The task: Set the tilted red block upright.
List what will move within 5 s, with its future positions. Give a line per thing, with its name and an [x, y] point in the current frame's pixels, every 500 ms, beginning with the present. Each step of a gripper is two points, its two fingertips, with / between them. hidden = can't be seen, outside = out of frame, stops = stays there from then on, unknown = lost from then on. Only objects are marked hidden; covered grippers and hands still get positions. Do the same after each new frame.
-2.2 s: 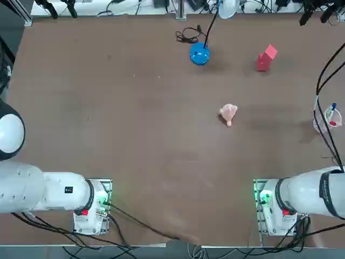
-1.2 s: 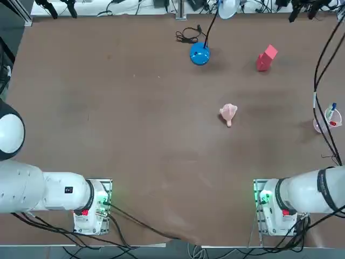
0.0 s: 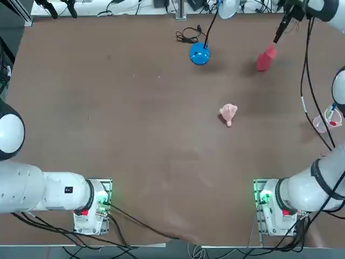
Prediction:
right gripper: [275, 43]/[281, 31] [271, 47]/[275, 37] [270, 51]/[274, 40] [269, 54]/[273, 43] [268, 56]/[272, 45] [267, 59]/[271, 47] [266, 61]/[270, 49] [266, 62]/[271, 51] [266, 56]/[274, 46] [266, 51]/[277, 44] [265, 51]/[278, 46]

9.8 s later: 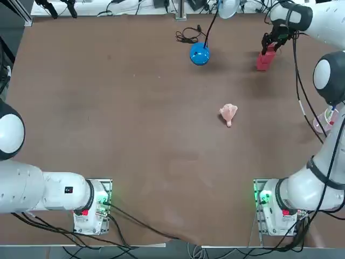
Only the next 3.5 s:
right gripper: [263, 54]/[275, 51] [263, 55]/[275, 51] [262, 54]/[275, 53] [261, 53]/[275, 52] [263, 47]/[277, 46] [270, 31]/[284, 29] [280, 17]/[296, 16] [286, 13]/[303, 12]

